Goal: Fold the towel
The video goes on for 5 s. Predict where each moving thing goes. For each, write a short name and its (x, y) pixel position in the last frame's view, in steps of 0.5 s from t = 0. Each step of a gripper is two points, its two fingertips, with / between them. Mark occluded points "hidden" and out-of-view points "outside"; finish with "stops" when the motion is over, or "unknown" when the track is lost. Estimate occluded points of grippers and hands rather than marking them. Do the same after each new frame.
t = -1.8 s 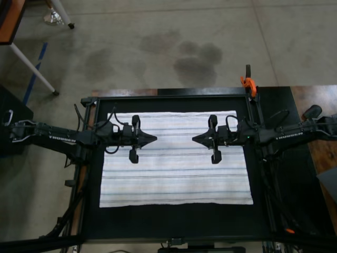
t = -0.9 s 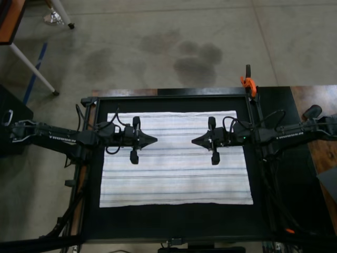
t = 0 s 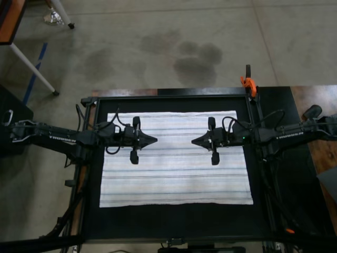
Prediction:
right gripper: (191, 141)/(191, 142) (191, 141)/(191, 142) (191, 141)/(191, 142) (203, 138)/(202, 140) (218, 134)/(216, 137) (234, 126)/(228, 132) (237, 120)/(231, 128) (239, 116)/(232, 124) (239, 113)/(231, 122) (237, 113)/(230, 121) (235, 114)/(231, 119)

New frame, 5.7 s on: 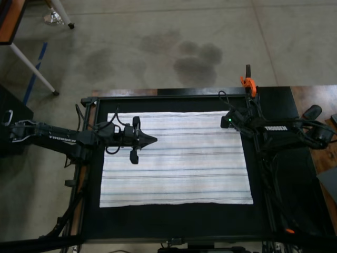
white striped towel: (174, 159) (175, 158) (175, 158) (173, 159) (168, 160) (162, 161) (158, 161) (155, 160) stops
left gripper: (157, 139)/(157, 140) (157, 139)/(157, 140) (157, 139)/(157, 140) (156, 138)/(156, 139) (155, 137)/(155, 138) (155, 137)/(155, 138) (155, 137)/(155, 138) (155, 137)/(155, 138) (155, 137)/(155, 139) (155, 139)/(155, 140) (147, 151)/(146, 153)
right gripper: (233, 115)/(232, 117) (232, 116)/(230, 118) (230, 117)/(228, 119) (220, 124)/(219, 126) (206, 131)/(204, 133) (185, 135)/(183, 137) (172, 134)/(170, 136) (166, 127)/(164, 131) (169, 124)/(164, 133) (174, 125)/(169, 133) (185, 122)/(180, 130)

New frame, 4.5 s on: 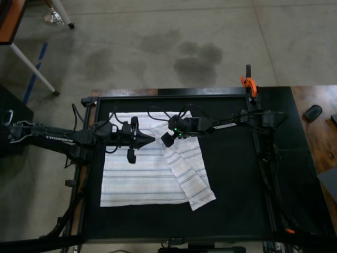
left gripper: (155, 139)/(155, 140) (147, 151)/(146, 153) (151, 148)/(150, 153) (154, 144)/(153, 152) (152, 137)/(150, 146) (150, 131)/(146, 140) (149, 128)/(145, 138) (149, 127)/(144, 138) (149, 128)/(145, 135) (148, 130)/(147, 133) (144, 125)/(143, 128)
right gripper: (174, 125)/(169, 133) (185, 122)/(180, 130) (189, 131)/(184, 140) (193, 138)/(188, 147) stops

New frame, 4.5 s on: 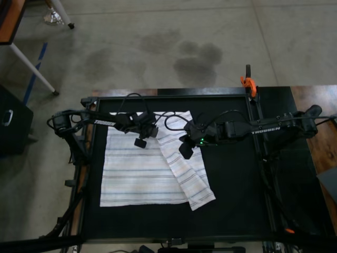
white striped towel: (155, 160) (153, 159) (152, 159) (147, 158) (145, 158) (143, 158) (141, 158) stops
left gripper: (148, 130)/(147, 133) (144, 125)/(143, 128) (141, 121)/(140, 123) (132, 117)/(131, 119) (126, 116)/(125, 119) (120, 116)/(119, 118) (116, 115)/(115, 118) (115, 115)/(114, 118) (117, 111)/(113, 121) (119, 111)/(114, 121) (133, 136)/(129, 146)

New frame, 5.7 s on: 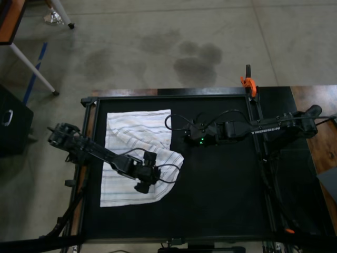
left gripper: (152, 171)/(148, 181) (157, 170)/(154, 181) (157, 169)/(154, 180) (157, 168)/(154, 179) (158, 170)/(155, 181) (160, 171)/(157, 182) (161, 171)/(158, 182) (162, 170)/(158, 181) (161, 171)/(158, 180) (160, 174)/(159, 177) (157, 174)/(156, 177)

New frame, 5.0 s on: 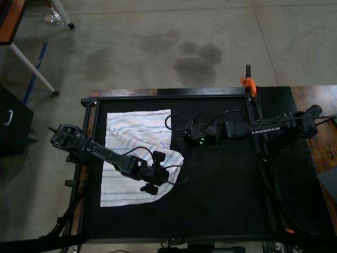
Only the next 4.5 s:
left gripper: (157, 174)/(156, 177) (141, 175)/(140, 177) (121, 186)/(120, 188) (110, 194)/(108, 195) (107, 198)/(106, 200) (106, 198)/(104, 201) (108, 195)/(102, 202) (110, 192)/(103, 200) (114, 189)/(107, 198) (116, 187)/(109, 197)
right gripper: (192, 138)/(187, 147) (192, 138)/(187, 147) (192, 138)/(187, 147) (192, 138)/(187, 147) (192, 138)/(187, 147) (192, 138)/(187, 147) (192, 138)/(187, 147) (189, 151)/(185, 160) (179, 162)/(177, 172) (173, 159)/(170, 168)

